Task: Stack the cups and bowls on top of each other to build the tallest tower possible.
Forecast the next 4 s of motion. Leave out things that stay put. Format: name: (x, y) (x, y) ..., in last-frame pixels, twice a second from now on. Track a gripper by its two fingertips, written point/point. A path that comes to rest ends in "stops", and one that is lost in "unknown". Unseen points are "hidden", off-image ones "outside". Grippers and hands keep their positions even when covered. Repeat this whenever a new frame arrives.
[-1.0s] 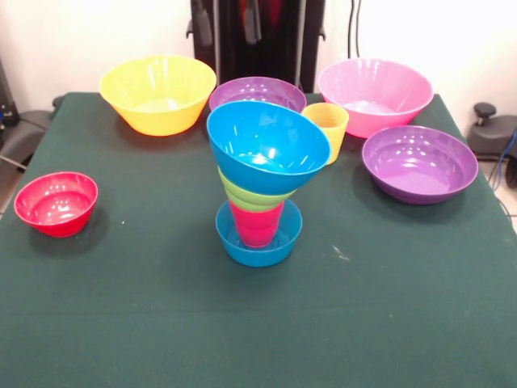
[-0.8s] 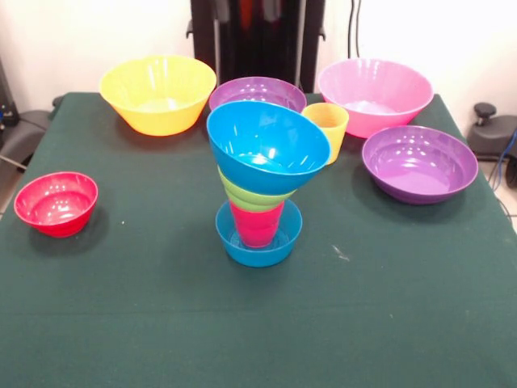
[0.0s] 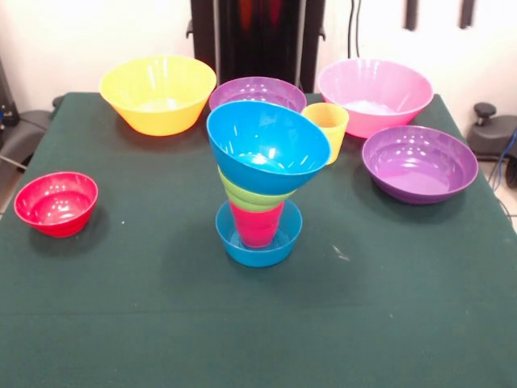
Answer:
gripper: (464, 28)/(423, 30) (505, 77)/(464, 76) (468, 133)/(428, 129) (422, 166)/(386, 158) (408, 175)/(374, 166) (421, 172)/(389, 163) (439, 168)/(406, 160) (452, 171)/(420, 164) (471, 170)/(440, 164)

